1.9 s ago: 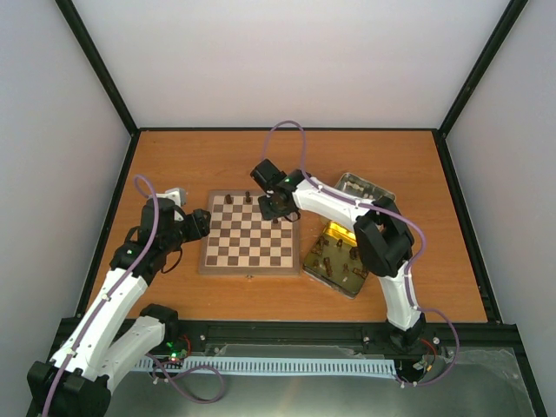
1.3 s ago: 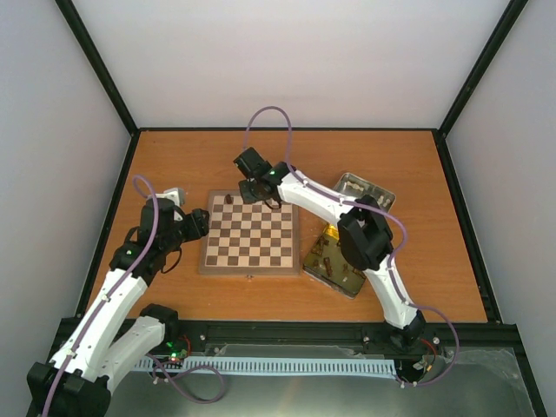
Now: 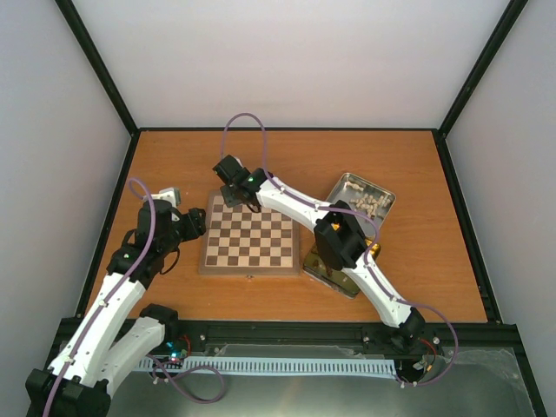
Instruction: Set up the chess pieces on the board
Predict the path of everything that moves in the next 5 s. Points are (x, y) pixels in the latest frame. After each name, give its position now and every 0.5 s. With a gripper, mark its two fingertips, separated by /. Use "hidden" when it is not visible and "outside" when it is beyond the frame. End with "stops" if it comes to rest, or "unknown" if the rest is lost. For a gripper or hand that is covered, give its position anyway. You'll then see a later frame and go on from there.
dark chess rook: hidden hidden (339, 244) hidden hidden hidden hidden hidden hidden (288, 208) (288, 208)
right gripper: (234, 202)/(240, 201) (234, 196)/(242, 195) (310, 221)/(317, 221) (329, 241)/(336, 241) (334, 245)/(340, 245) (323, 235)/(328, 235) (298, 219)/(303, 220) (285, 212)/(290, 212) (288, 211)/(295, 211) (301, 212)/(308, 212) (314, 220)/(322, 220)

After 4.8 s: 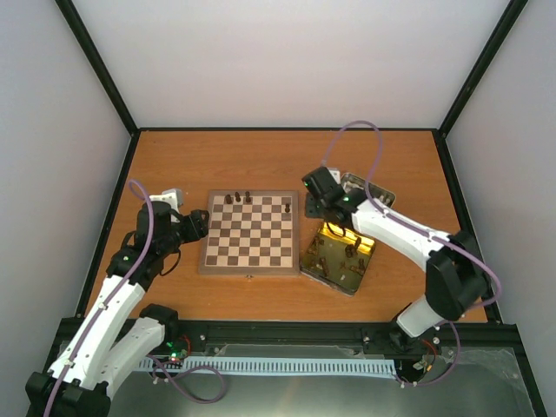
right gripper: (310, 215)/(318, 215) (318, 226)/(326, 227) (324, 236)/(332, 236) (298, 220)/(306, 221) (282, 211)/(291, 211) (284, 209)/(290, 209) (282, 207)/(288, 207) (282, 205)/(288, 205) (281, 204)/(288, 204) (284, 207)/(292, 207) (320, 234)/(328, 235)

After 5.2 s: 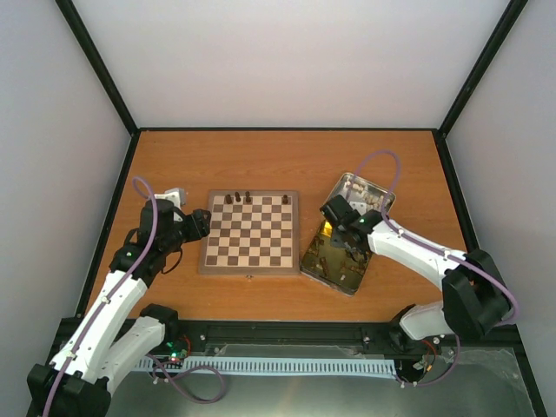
right gripper: (335, 245)/(343, 247) (339, 257)/(347, 259) (340, 259)/(346, 261) (323, 245)/(326, 249) (304, 239)/(306, 243) (294, 246)/(298, 248) (285, 252)/(290, 252) (282, 249)/(288, 249) (281, 245)/(286, 245) (278, 227)/(284, 226) (278, 217)/(284, 216)

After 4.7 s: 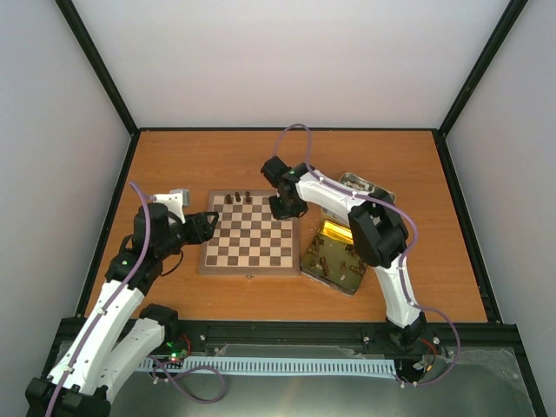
right gripper: (278, 218)/(283, 217) (279, 216)/(284, 215) (279, 212)/(284, 211) (281, 207)/(286, 206) (281, 206)/(287, 206) (282, 207)/(288, 207) (281, 208)/(289, 208) (286, 207)/(294, 207) (330, 243)/(338, 244) (339, 247)/(346, 248) (336, 242)/(342, 243)

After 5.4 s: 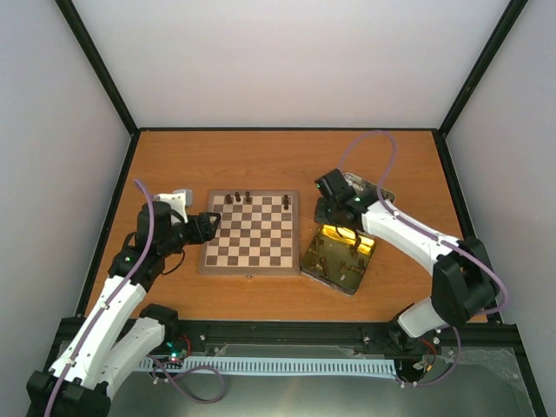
dark chess knight: (354, 253) (354, 253) (354, 253) (354, 253) (354, 253) hidden hidden hidden hidden hidden (247, 225)
left gripper: (221, 214)/(221, 218) (220, 213)/(220, 217) (220, 213)/(220, 217) (220, 213)/(220, 217) (220, 213)/(220, 217) (220, 213)/(220, 217) (223, 213)/(223, 218) (229, 214)/(229, 219) (234, 215)/(234, 220) (240, 217)/(240, 222) (246, 219)/(246, 225)
right gripper: (319, 221)/(324, 222) (271, 207)/(276, 207) (270, 208)/(276, 208) (270, 209)/(277, 209) (301, 223)/(308, 224) (335, 245)/(342, 247) (337, 247)/(344, 249) (328, 235)/(332, 238) (319, 222)/(321, 228) (289, 222)/(290, 228) (257, 223)/(257, 229)

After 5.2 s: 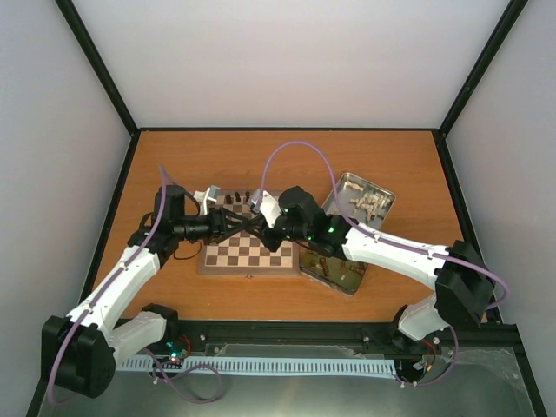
dark chess knight: (247, 225) (246, 218) (244, 209) hidden hidden hidden hidden hidden (276, 198) stops
left gripper: (248, 220)/(248, 226) (247, 214)/(246, 219) (244, 204)/(242, 209) (265, 196)/(264, 202) (280, 197)/(277, 203) (281, 199)/(278, 205) (281, 197)/(278, 204) (255, 196)/(251, 202) (239, 191)/(235, 197) (239, 183)/(235, 189) (239, 178)/(235, 184)
right gripper: (246, 223)/(246, 229) (251, 223)/(252, 229) (264, 222)/(266, 228) (305, 219)/(306, 226) (319, 219)/(321, 228) (321, 219)/(322, 228) (321, 219)/(322, 228) (321, 243)/(324, 251) (320, 258)/(325, 264) (320, 256)/(326, 261) (320, 255)/(327, 259)

